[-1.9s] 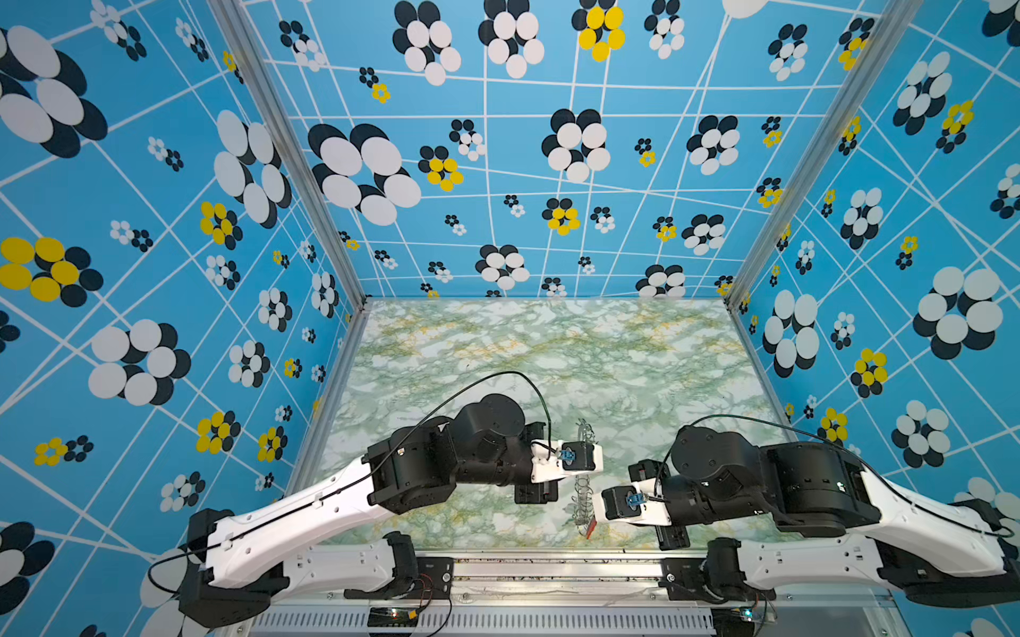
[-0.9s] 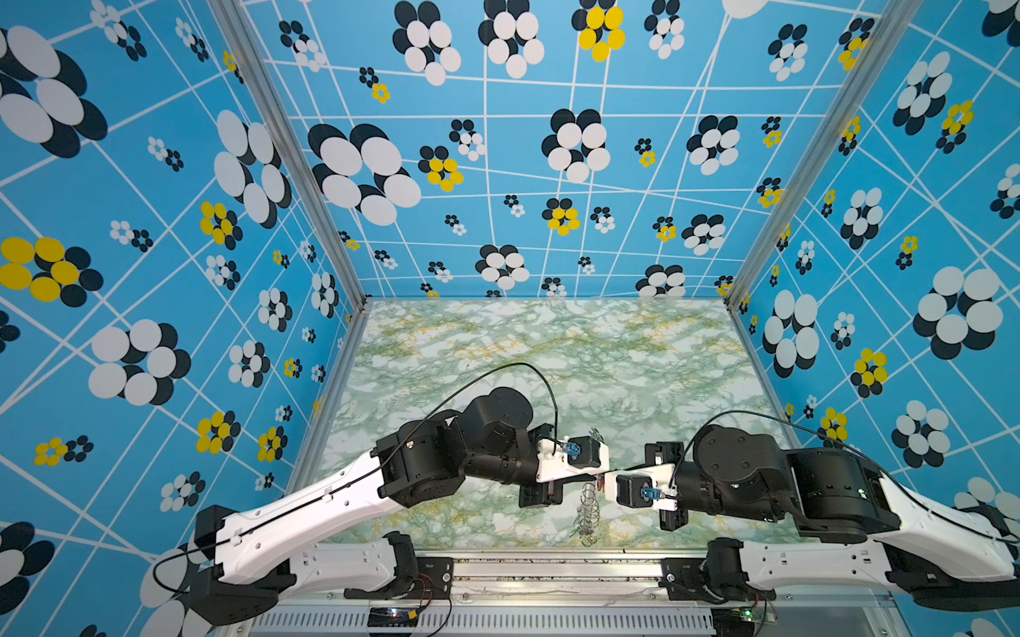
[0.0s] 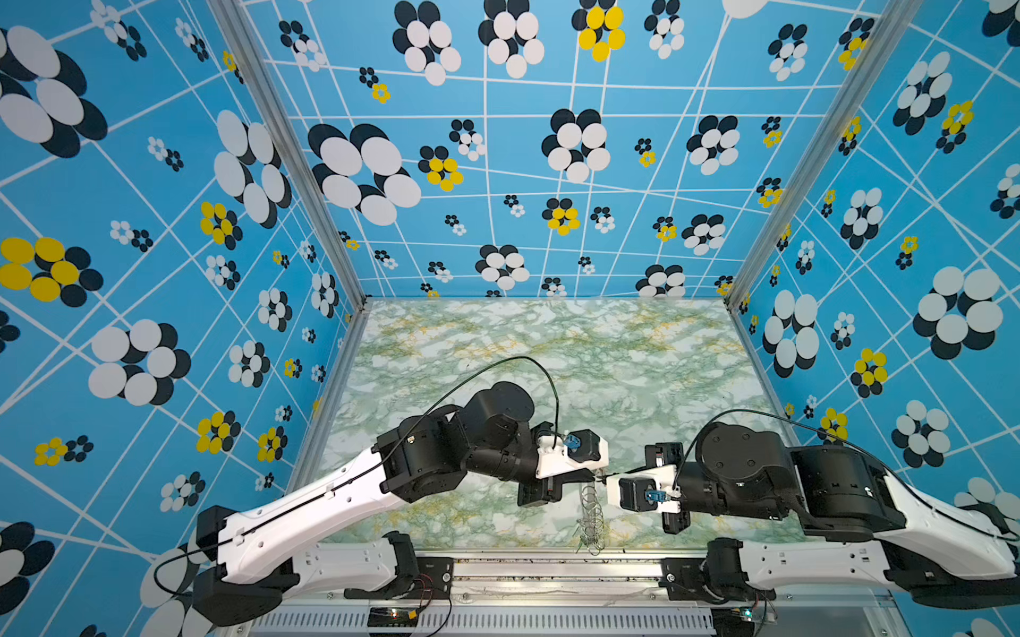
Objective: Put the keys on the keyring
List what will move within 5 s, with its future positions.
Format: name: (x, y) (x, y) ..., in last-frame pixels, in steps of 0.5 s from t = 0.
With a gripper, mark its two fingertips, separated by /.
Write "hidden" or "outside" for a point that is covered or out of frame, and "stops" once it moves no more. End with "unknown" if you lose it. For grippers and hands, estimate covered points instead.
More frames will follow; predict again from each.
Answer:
metal disc with keyrings: (591, 492) (588, 489) (588, 490) (588, 479) (589, 470) (594, 487) (594, 502) (592, 515) (592, 514) (597, 506) (598, 498)
green-headed key: (601, 476) (598, 473) (598, 471) (596, 464) (597, 451) (603, 468) (607, 476) (602, 490) (571, 580) hidden (609, 481)
robot's left gripper: (592, 477)/(592, 479) (590, 477)/(590, 478) (590, 476)/(590, 478) (588, 461)/(589, 463) (591, 456)/(591, 458) (597, 472)/(597, 473) (599, 486)/(599, 487) (593, 507)/(593, 509) (597, 501)/(596, 502) (600, 498)/(600, 500) (598, 493)/(598, 494)
robot's right gripper: (605, 480)/(605, 480) (602, 483)/(602, 483) (602, 484)/(602, 484) (604, 499)/(604, 498) (611, 496)/(611, 496) (621, 483)/(621, 482) (617, 489)/(617, 489) (618, 499)/(618, 499) (617, 512)/(617, 512) (620, 499)/(620, 499) (615, 499)/(615, 498)

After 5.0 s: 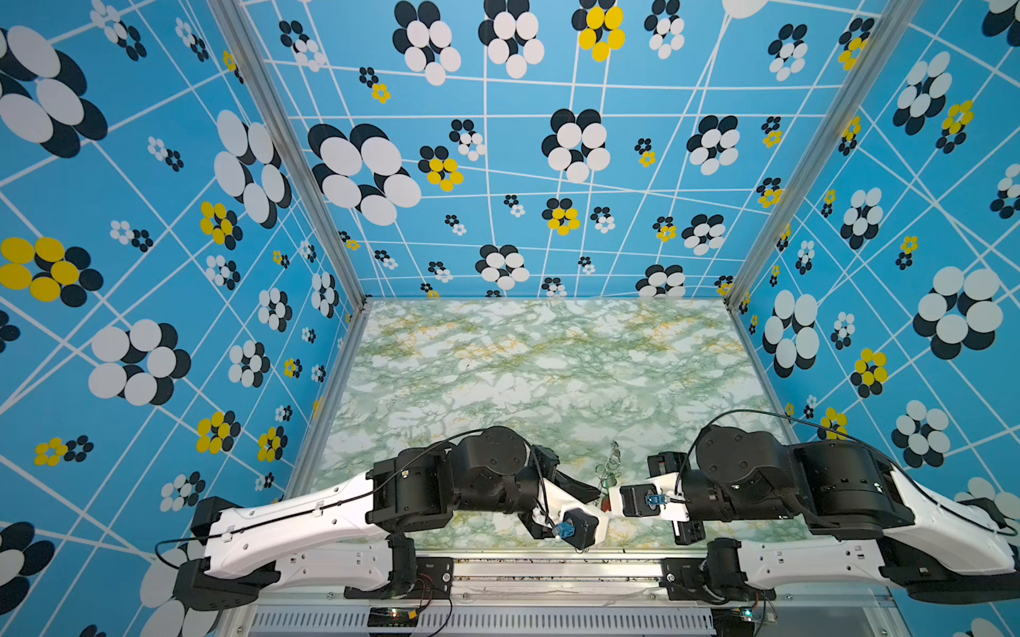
green-headed key: (609, 481) (607, 481) (569, 553) hidden hidden hidden hidden hidden hidden hidden hidden
robot's left gripper: (598, 493)/(598, 494) (597, 491)/(597, 492) (600, 481)/(600, 482) stops
robot's right gripper: (615, 499)/(615, 498) (617, 493)/(617, 493) (618, 484)/(618, 484) (617, 474)/(617, 474) (616, 474)/(616, 474) (615, 474)/(615, 474) (614, 475)/(614, 475) (613, 476)/(613, 475) (612, 476)/(612, 476) stops

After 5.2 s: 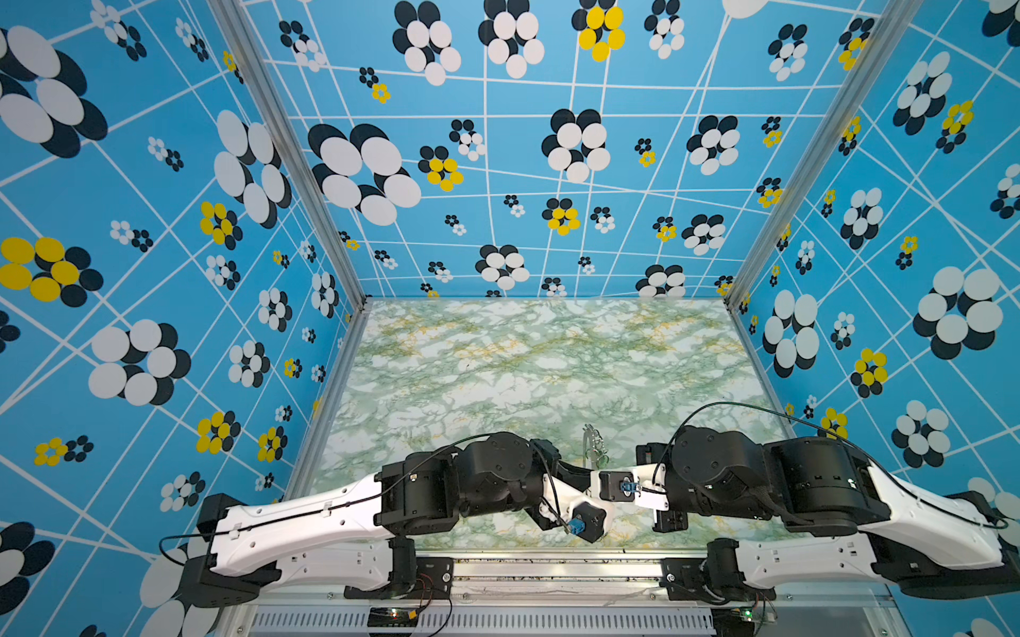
red-headed key: hidden hidden hidden hidden hidden (604, 483) (605, 477) (605, 470) (607, 457) (606, 449) (603, 447)
robot's left gripper: (597, 475)/(597, 477) (599, 476)/(599, 477) (596, 472)/(596, 474) (591, 470)/(591, 472) (591, 469)/(591, 471) (592, 468)/(592, 470) (593, 455)/(593, 457) stops
robot's right gripper: (606, 482)/(606, 482) (609, 485)/(609, 484) (606, 487)/(606, 486) (605, 487)/(605, 486) (606, 483)/(606, 483) (606, 483)/(606, 483) (626, 500)/(627, 471) (622, 476)/(626, 449) (608, 469)/(612, 451) (612, 457)/(612, 457) (606, 462)/(606, 462)

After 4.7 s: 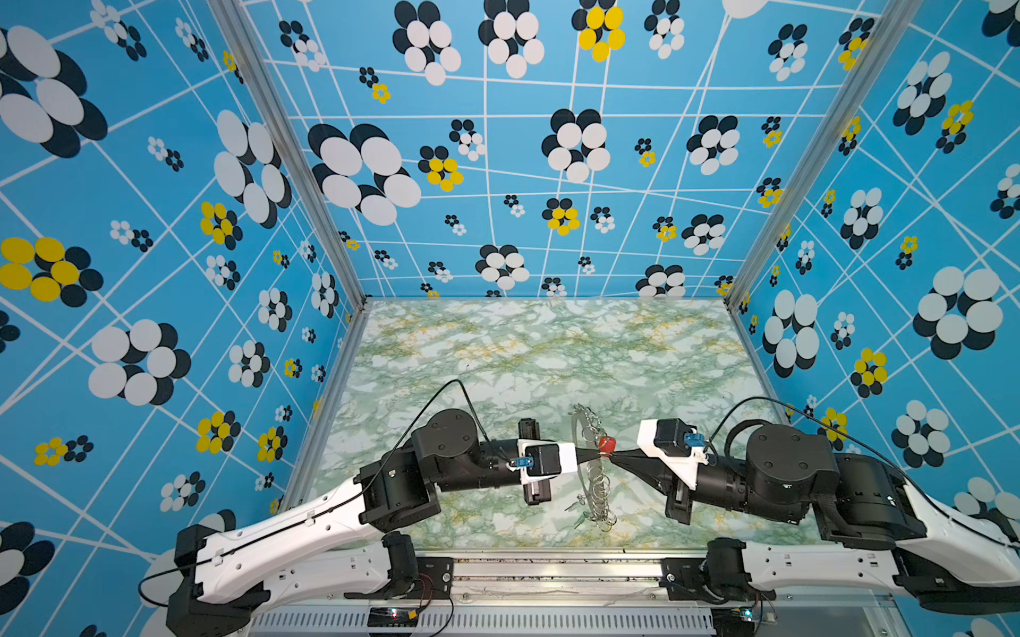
metal disc with keyrings: (593, 468) (581, 473) (587, 470) (594, 473) (597, 486) (600, 488) (598, 494) (595, 493) (601, 491) stops
red-headed key: (606, 447) (601, 446) (598, 462) (601, 481) (608, 486) (611, 491) stops
green-headed key: (604, 481) hidden (602, 510) hidden hidden hidden hidden hidden hidden hidden hidden
robot's left gripper: (599, 453)/(599, 454) (594, 454)/(595, 456) (596, 454)/(596, 456) (594, 460)/(594, 461) (601, 469)/(601, 471) (602, 474)/(602, 476) (603, 475)/(603, 477) (603, 475)/(603, 477) (597, 446)/(598, 483) (609, 469)/(609, 484) (612, 470)/(612, 484)
robot's right gripper: (611, 458)/(611, 458) (604, 464)/(604, 463) (598, 484)/(601, 463) (628, 477)/(630, 460) (621, 483)/(621, 471) (612, 484)/(612, 472) (606, 482)/(607, 476) (606, 478)/(606, 478) (609, 483)/(609, 483) (611, 477)/(611, 477) (613, 476)/(613, 476)

